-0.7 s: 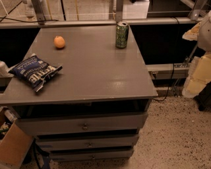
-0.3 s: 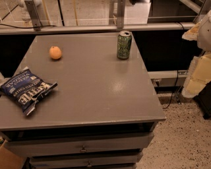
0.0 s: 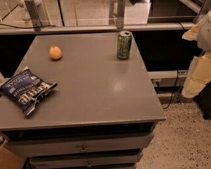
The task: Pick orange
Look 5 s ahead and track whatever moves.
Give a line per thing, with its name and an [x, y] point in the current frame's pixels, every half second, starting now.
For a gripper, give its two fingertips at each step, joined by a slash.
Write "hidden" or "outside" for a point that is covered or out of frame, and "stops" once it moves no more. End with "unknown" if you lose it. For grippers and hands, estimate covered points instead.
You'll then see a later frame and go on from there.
robot gripper: [187, 94]/[184, 36] [151, 88]/[149, 33] [118, 83]/[119, 30] [97, 80]/[99, 27] [95, 78]/[98, 26] [82, 73]/[87, 25] [70, 69]/[74, 27] [59, 67]/[64, 31] [53, 66]/[60, 34] [48, 66]/[57, 37] [46, 65]/[55, 40]

